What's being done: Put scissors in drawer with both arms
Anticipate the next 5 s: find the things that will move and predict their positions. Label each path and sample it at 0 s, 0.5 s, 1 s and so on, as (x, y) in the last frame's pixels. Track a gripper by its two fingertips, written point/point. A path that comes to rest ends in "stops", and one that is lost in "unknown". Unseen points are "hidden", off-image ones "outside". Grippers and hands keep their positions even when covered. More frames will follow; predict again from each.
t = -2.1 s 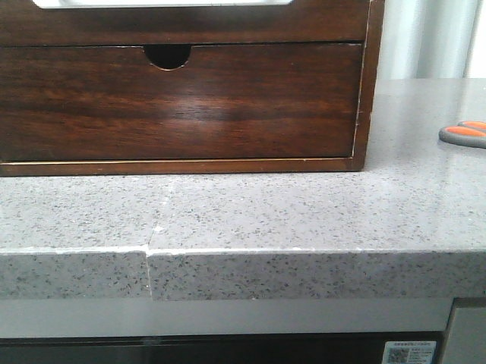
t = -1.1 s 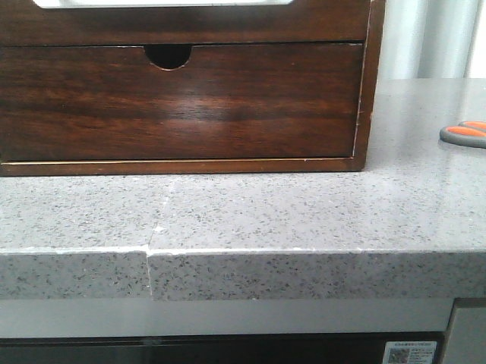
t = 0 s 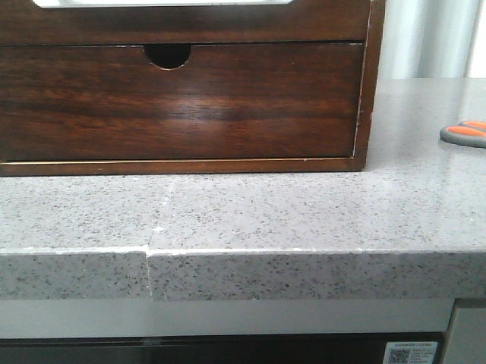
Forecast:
dark wooden drawer with white handle: (183, 21) (183, 21) (183, 21) (183, 21) (183, 21) (183, 21) (183, 21) (183, 20) (185, 19) (192, 19) (202, 19)
left gripper: outside outside outside outside outside outside (108, 20)/(97, 0) (96, 10)/(89, 0) outside outside outside

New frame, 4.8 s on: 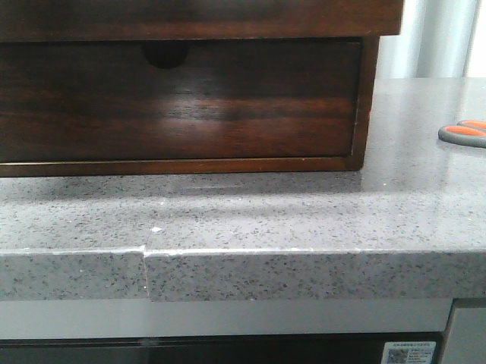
dark wooden drawer with white handle: (197, 19) (205, 19) (206, 23) (207, 30) stops
right gripper: outside outside outside outside outside outside outside (484, 142)/(484, 126) (484, 154)/(484, 140) stops

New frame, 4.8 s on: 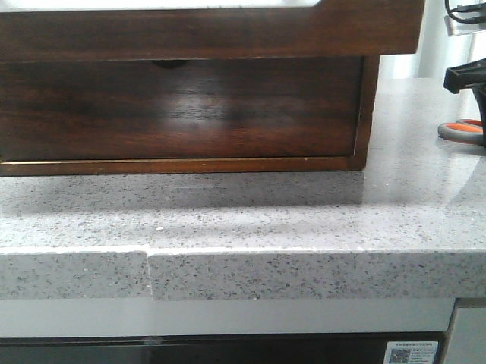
grey and orange scissors: (468, 133) (468, 133) (468, 133) (465, 133) (460, 133) (477, 11) hidden hidden hidden hidden hidden

